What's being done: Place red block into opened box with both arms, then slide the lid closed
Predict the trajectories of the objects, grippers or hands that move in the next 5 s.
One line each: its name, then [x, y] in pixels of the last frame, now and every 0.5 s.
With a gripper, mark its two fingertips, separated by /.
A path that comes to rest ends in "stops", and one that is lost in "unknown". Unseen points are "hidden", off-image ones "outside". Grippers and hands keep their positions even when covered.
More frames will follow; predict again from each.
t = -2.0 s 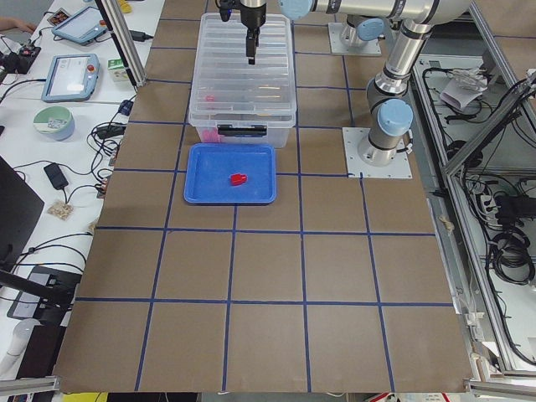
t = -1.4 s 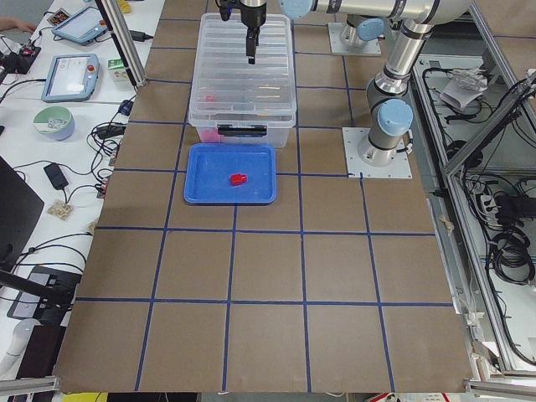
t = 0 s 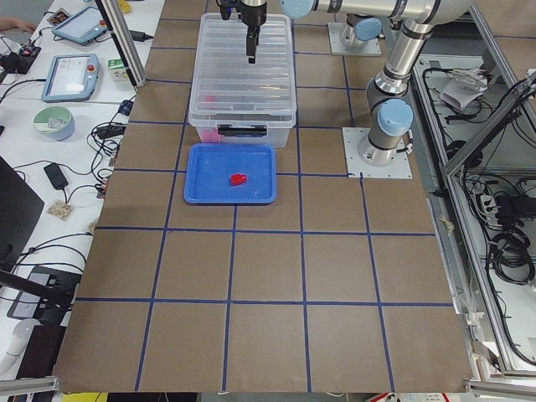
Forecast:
red block: [239, 179] [239, 179] [239, 179] [239, 179] [239, 179] [239, 179] [239, 179] [237, 167] [234, 142] [231, 117] [241, 112]
clear plastic box lid: [244, 67] [244, 57] [244, 48] [245, 40] [245, 31] stops
robot's left gripper: [252, 63]/[255, 47] [252, 63]/[255, 47] [250, 69]/[252, 52] [245, 112]/[244, 92] [247, 166]/[245, 145] [247, 179]/[244, 158] [243, 188]/[239, 168] [240, 187]/[237, 175] [233, 175]/[231, 167] [231, 122]/[231, 115] [241, 109]/[241, 102]
robot's right gripper: [240, 20]/[241, 9] [241, 16]/[242, 3] [241, 7]/outside [241, 1]/outside outside outside outside outside stops

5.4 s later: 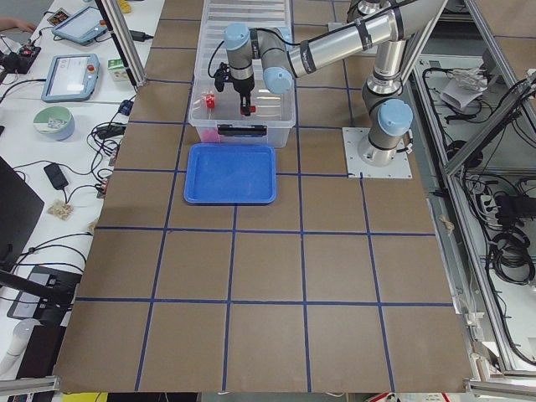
clear plastic box lid: [245, 28] [245, 28] [245, 28] [245, 28] [245, 28] [245, 28] [245, 28] [245, 28] [245, 36] [245, 49] [244, 61]
robot's left gripper: [248, 116]/[248, 110] [250, 121]/[251, 114] [251, 123]/[251, 117] [251, 125]/[251, 118] [245, 123]/[246, 107] [240, 101]/[241, 84] [241, 74]/[242, 57] [246, 63]/[247, 47] stops
robot's right gripper: outside outside outside outside outside outside outside outside outside [250, 3]/outside [250, 12]/[249, 2]

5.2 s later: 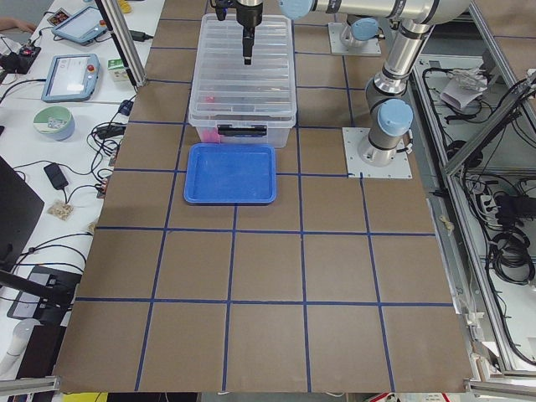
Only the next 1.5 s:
robot's right gripper: [250, 16]/[249, 5] [246, 11]/[244, 1] outside outside

